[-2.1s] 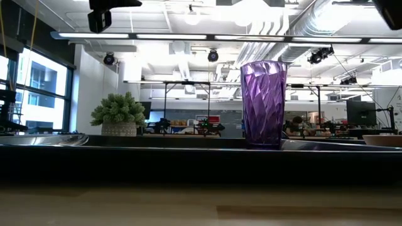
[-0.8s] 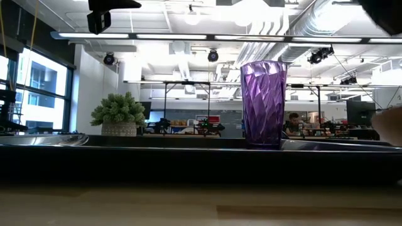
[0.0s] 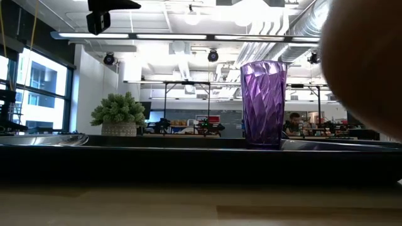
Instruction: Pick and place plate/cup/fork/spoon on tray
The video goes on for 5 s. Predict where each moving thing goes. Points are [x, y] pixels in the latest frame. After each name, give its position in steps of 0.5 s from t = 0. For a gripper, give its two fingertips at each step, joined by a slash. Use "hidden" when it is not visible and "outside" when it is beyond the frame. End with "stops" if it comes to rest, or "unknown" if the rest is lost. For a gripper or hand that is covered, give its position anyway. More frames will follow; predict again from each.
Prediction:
orange plate: [393, 63] [355, 53] [259, 31] [204, 33] [149, 34] [145, 67] [158, 106] [165, 114] [165, 116] [163, 138] [163, 138]
robot's left gripper: [142, 5]/outside [141, 5]/outside outside outside outside outside [123, 2]/outside [123, 1]/outside [123, 0]/outside stops
robot's right gripper: outside outside outside outside outside [198, 61]/[198, 61] [222, 113]/[222, 113] [227, 115]/[227, 115] [229, 115]/[228, 115] [232, 114]/[224, 113] [177, 39]/[176, 40]

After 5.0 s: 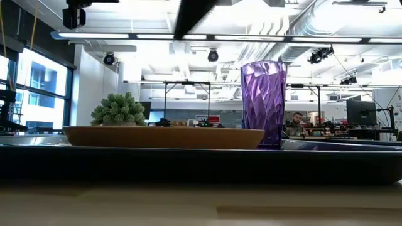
robot's left gripper: outside outside [82, 33]/[84, 22] [62, 81]/[65, 74] [50, 114]/[54, 111] [45, 134]/[49, 132] [50, 133]/[54, 132] [57, 135]/[62, 134] [54, 152]/[59, 151] [51, 152]/[56, 151] [52, 139]/[57, 138]
robot's right gripper: [177, 39]/[176, 40] outside outside outside outside outside stops

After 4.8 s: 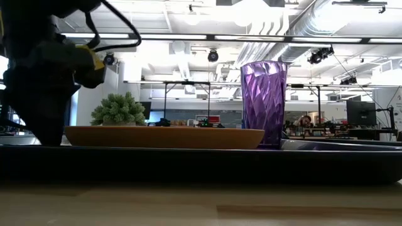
robot's left gripper: [51, 149]/[56, 148] [47, 113]/[51, 112] [71, 55]/[76, 49] [63, 54]/[69, 47] [26, 61]/[39, 56] outside outside outside outside outside outside

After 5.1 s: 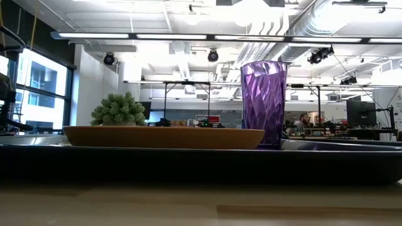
fork with wooden handle: hidden [4, 132] [15, 121] [30, 107] [35, 114] [39, 127] [44, 141] [55, 144] [57, 144] stops
robot's left gripper: outside outside outside [47, 113]/[52, 111] [64, 122]/[69, 120] [69, 132]/[74, 130] [73, 145]/[77, 143] [74, 148]/[79, 146] stops

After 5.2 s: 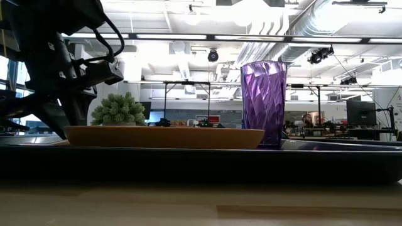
robot's left gripper: [77, 148]/[83, 145] [71, 149]/[83, 145] [72, 146]/[86, 141] [76, 125]/[89, 118] [82, 83]/[92, 73] outside outside outside [78, 18]/[70, 9] [77, 40]/[69, 31] [93, 50]/[89, 43]

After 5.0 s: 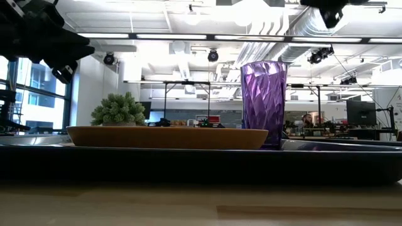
robot's left gripper: [93, 50]/[89, 43] [95, 59]/[91, 54] stops
robot's right gripper: outside [322, 9]/[318, 15] [338, 23]/[333, 29] [352, 32]/[344, 38] [348, 37]/[341, 42] stops

